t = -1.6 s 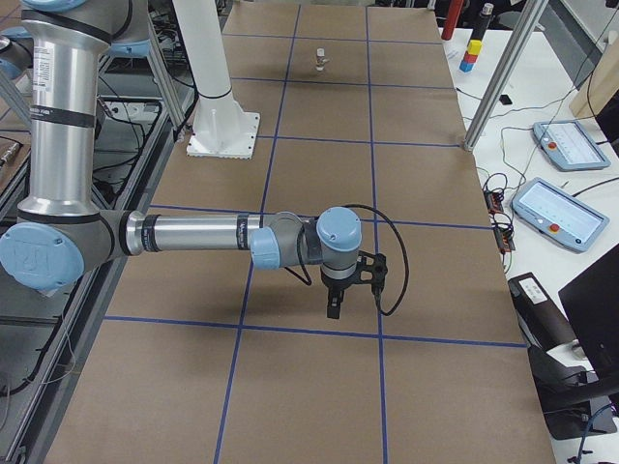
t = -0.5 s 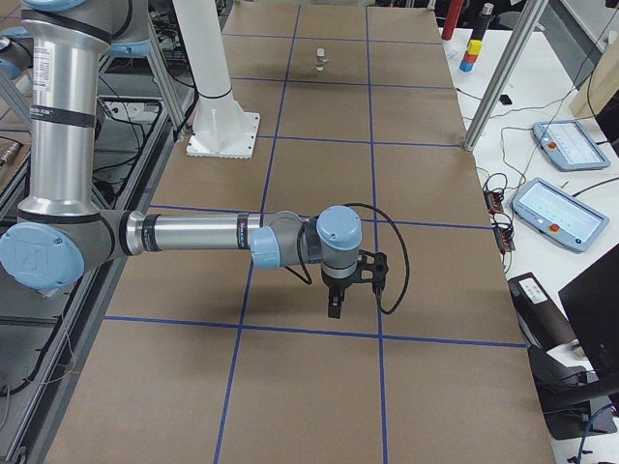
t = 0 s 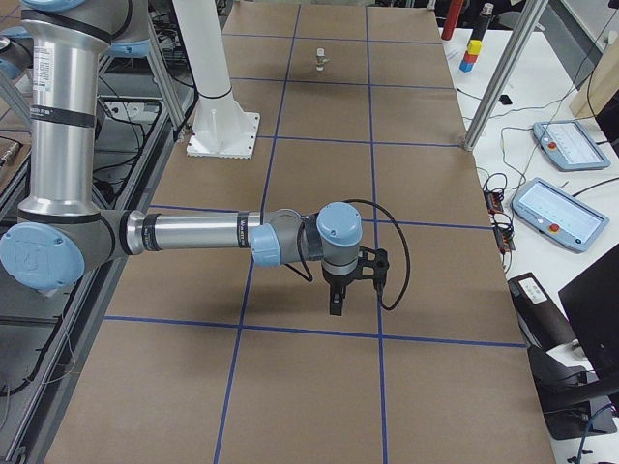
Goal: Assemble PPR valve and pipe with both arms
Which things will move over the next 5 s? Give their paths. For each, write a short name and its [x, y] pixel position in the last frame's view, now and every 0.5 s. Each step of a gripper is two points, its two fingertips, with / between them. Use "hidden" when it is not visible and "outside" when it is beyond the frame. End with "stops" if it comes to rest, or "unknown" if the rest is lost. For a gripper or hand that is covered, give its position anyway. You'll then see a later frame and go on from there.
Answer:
white PPR valve: [321, 59] [321, 59] [321, 59] [321, 59] [321, 59] [321, 59] [321, 59] [321, 59] [322, 59] [323, 58] [335, 75]
robot's left gripper: outside [345, 8]/[342, 16] [332, 25]/[330, 35] [323, 40]/[322, 49] [320, 46]/[318, 56] [318, 50]/[316, 60] [318, 54]/[316, 61] [318, 55]/[316, 62] [317, 56]/[316, 61] [318, 55]/[317, 60] [329, 58]/[329, 64]

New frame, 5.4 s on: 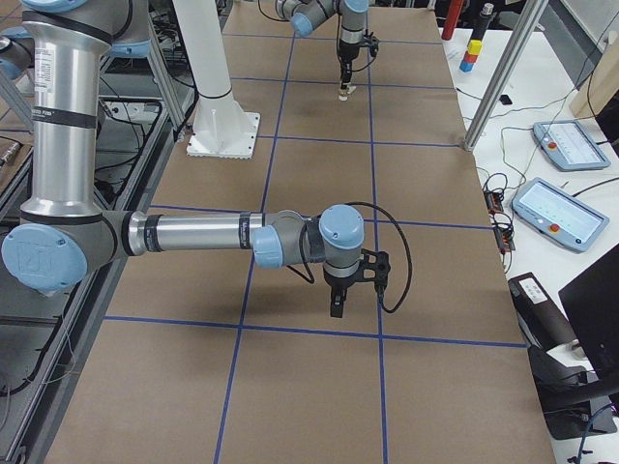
white PPR valve: [345, 89] [348, 102] [350, 116] [352, 129] [350, 130] stops
robot's left gripper: [338, 79]/[339, 86] [354, 104]/[355, 111] [354, 119]/[355, 126] [349, 124]/[350, 131] [347, 125]/[348, 132] [346, 127]/[346, 133] [345, 128]/[345, 135] [346, 126]/[345, 137] [348, 122]/[347, 135] [355, 95]/[355, 107] [354, 63]/[352, 74]
robot's right gripper: [341, 278]/[338, 311] [345, 274]/[342, 306] [346, 273]/[343, 304] [345, 274]/[342, 305] [344, 275]/[341, 306] [344, 275]/[341, 307] [344, 275]/[340, 307] [344, 278]/[341, 309] [343, 279]/[340, 310] [344, 275]/[342, 307] [343, 233]/[349, 261]

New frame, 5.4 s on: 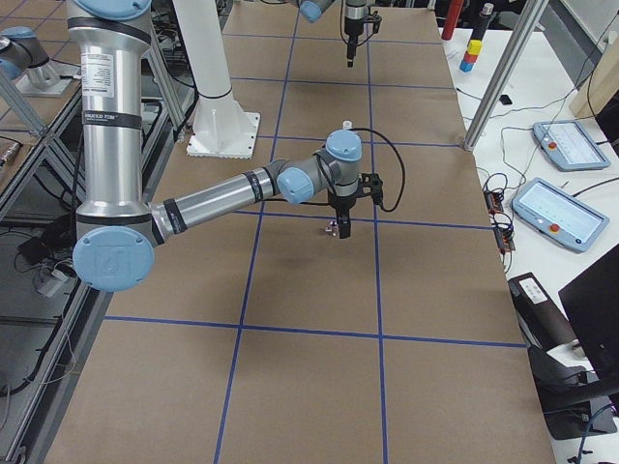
robot's right gripper: [340, 214]/[344, 240] [337, 207]/[341, 230] [336, 209]/[340, 229] [336, 208]/[339, 229] [333, 212]/[337, 232] [330, 215]/[334, 235] [329, 221]/[331, 234] stops

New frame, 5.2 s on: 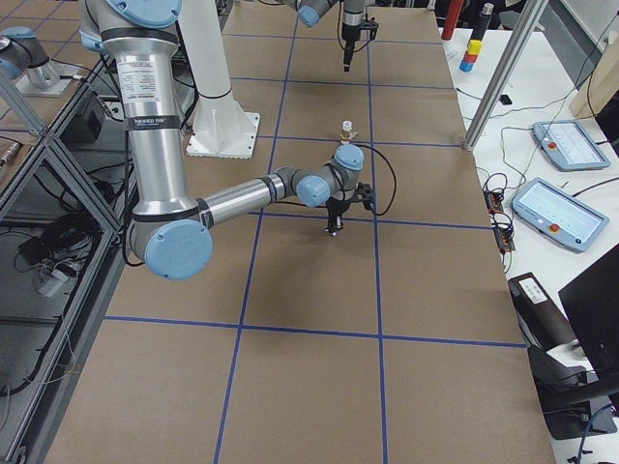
small chrome pipe fitting: [332, 229] [350, 197] [365, 151] [363, 133] [357, 120] [353, 114] [351, 115] [348, 117] stops
robot's left gripper: [347, 62]/[345, 73] [348, 61]/[345, 72] [354, 48]/[349, 58] [354, 30]/[348, 40] stops
robot's right gripper: [331, 225]/[332, 231] [349, 193]/[350, 199] [366, 147]/[366, 153] [362, 112]/[361, 117] [356, 104]/[355, 109] [353, 111]/[352, 116] [351, 115]/[350, 119] stops

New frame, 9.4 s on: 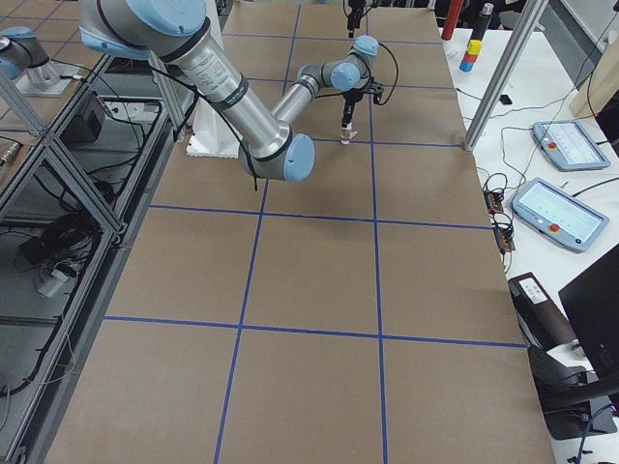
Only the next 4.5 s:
robot's left gripper: [354, 30]/[349, 39] [354, 30]/[349, 39] [355, 30]/[349, 39] [356, 24]/[350, 33] outside/[358, 6] outside outside stops
robot's right gripper: [345, 117]/[344, 127] [345, 115]/[344, 126] [350, 104]/[348, 121] [359, 112]/[359, 129] [370, 165]/[378, 185] [360, 236]/[369, 264] [348, 264]/[353, 296] [340, 296]/[339, 331] [338, 310]/[338, 346] [339, 308]/[338, 345]

